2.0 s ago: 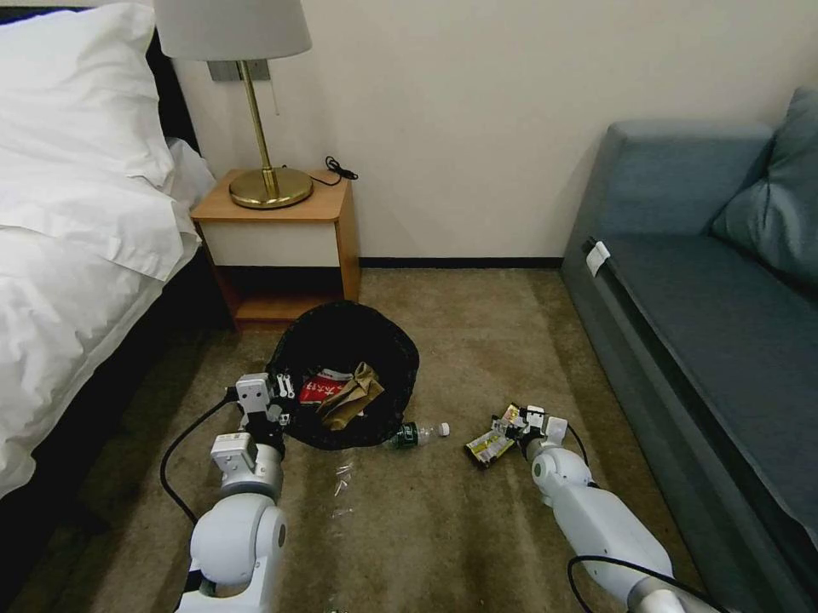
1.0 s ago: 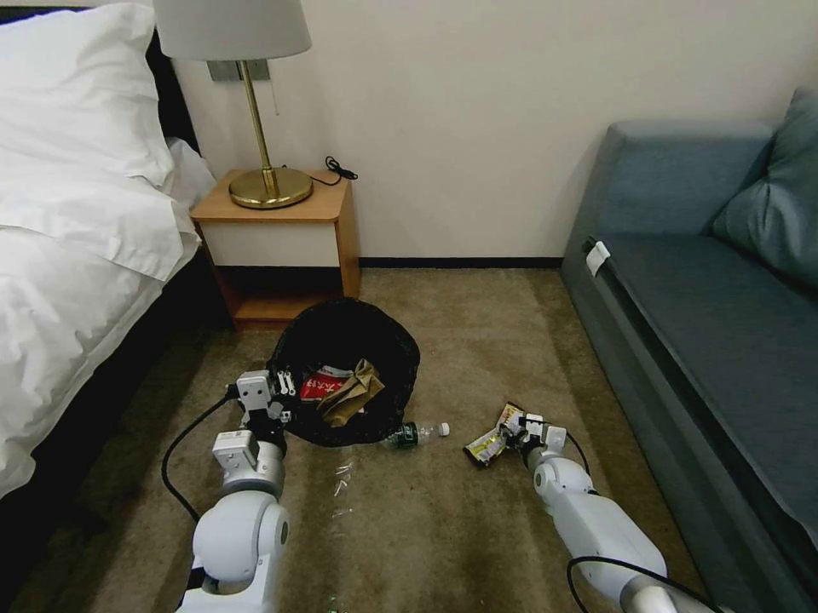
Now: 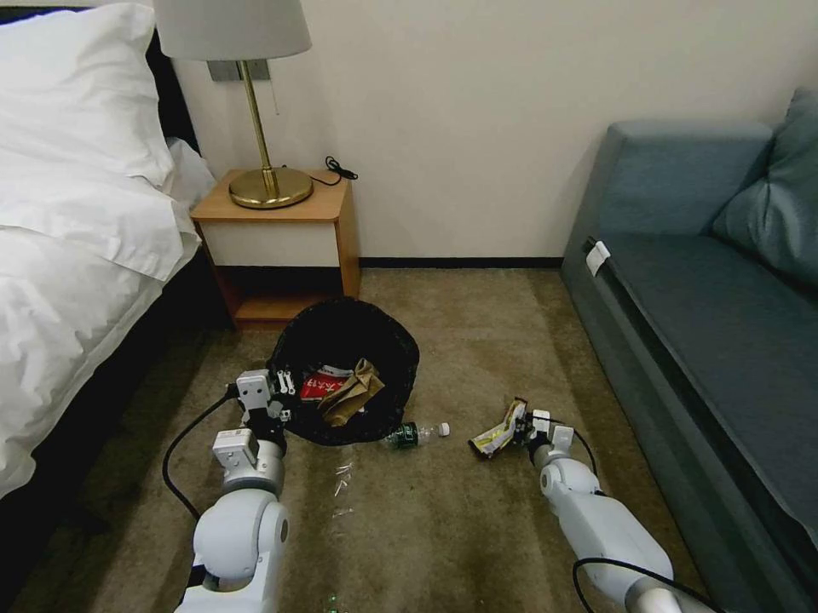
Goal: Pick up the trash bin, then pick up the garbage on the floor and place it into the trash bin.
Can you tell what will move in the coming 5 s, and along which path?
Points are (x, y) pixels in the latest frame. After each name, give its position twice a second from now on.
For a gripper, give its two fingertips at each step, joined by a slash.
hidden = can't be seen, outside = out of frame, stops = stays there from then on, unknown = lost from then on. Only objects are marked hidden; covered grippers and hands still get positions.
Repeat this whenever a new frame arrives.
yellow snack wrapper: (500, 432) (476, 369) (453, 307) (424, 286) (388, 326) (352, 367) (336, 382) stops
robot's right gripper: (518, 421)/(518, 421) (530, 361)/(529, 361) (481, 268)/(481, 268) (439, 265)/(439, 265) (390, 305)/(390, 305) (378, 330)/(368, 335) (419, 293)/(379, 306) (499, 268)/(454, 283) (483, 327)/(456, 358) (413, 376)/(414, 419) (399, 409)/(402, 453)

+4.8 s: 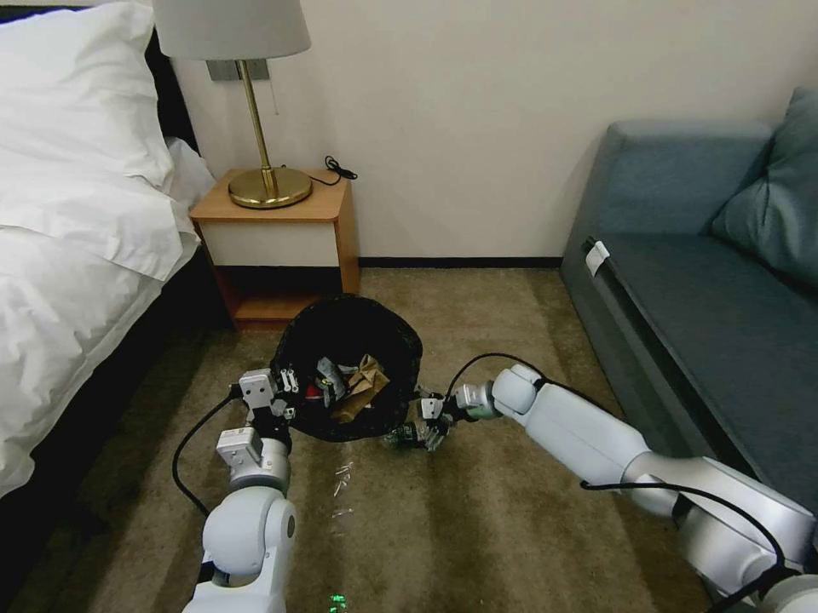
plastic bottle with green label: (413, 435) (413, 435) (413, 435) (413, 435) (413, 435) (413, 436) (412, 437) (413, 436) (420, 427) (446, 385) (479, 309)
robot's right gripper: (404, 403)/(408, 446) (410, 403)/(410, 444) (426, 405)/(423, 445) (426, 409)/(424, 448) (426, 415)/(421, 453) (428, 417)/(422, 454) (426, 430)/(423, 447) (427, 437)/(426, 444) (429, 424)/(428, 431) (462, 388)/(458, 394) (499, 322)/(493, 326)

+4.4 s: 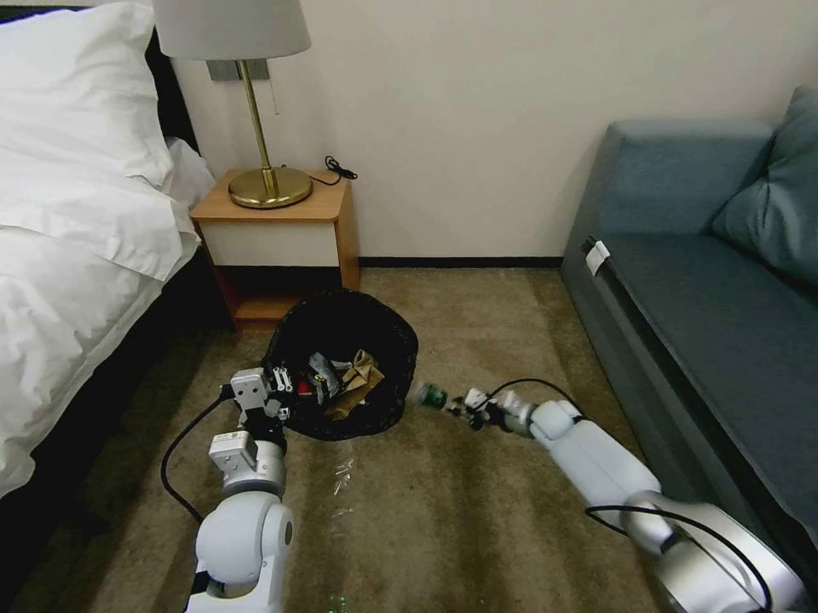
plastic bottle with green label: (440, 400) (472, 324) (469, 268) (413, 241) (344, 303) (345, 318) (343, 349) (339, 389) (337, 400) (334, 404) (329, 406)
robot's left gripper: (275, 351)/(278, 351) (280, 352)/(283, 351) (284, 354)/(286, 354) (285, 351)/(288, 351) (287, 352)/(290, 351) (291, 352)/(294, 351) (290, 354)/(293, 353) (289, 355)/(292, 355) (286, 360)/(289, 359) (288, 368)/(291, 367) (283, 373)/(285, 372)
robot's right gripper: (452, 402)/(449, 408) (492, 334)/(486, 339) (481, 267)/(473, 271) (409, 259)/(401, 264) (364, 302)/(356, 309) (357, 336)/(344, 347) (373, 326)/(337, 358) (436, 262)/(391, 289) (557, 275)/(509, 291) (566, 313)/(518, 323) (568, 323)/(520, 333)

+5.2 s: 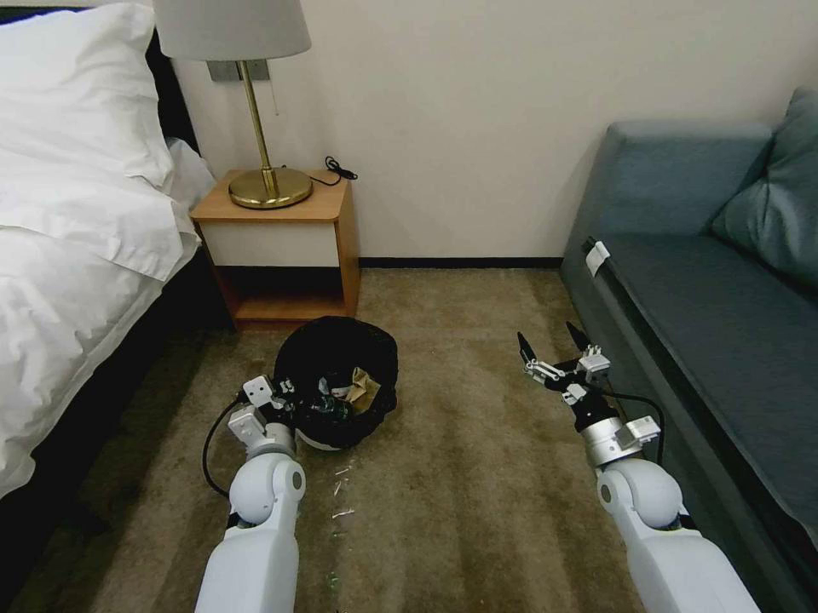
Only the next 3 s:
robot's left gripper: (282, 376)/(284, 375) (276, 383)/(278, 382) (272, 384)/(284, 378) (250, 381)/(286, 363) (235, 356)/(286, 341) (242, 360)/(295, 355) (240, 355)/(294, 353)
robot's right gripper: (568, 326)/(520, 337) (569, 335)/(522, 347) (567, 338)/(520, 351) (565, 343)/(518, 356) (580, 338)/(530, 345) (590, 340)/(539, 343) (589, 344)/(539, 345)

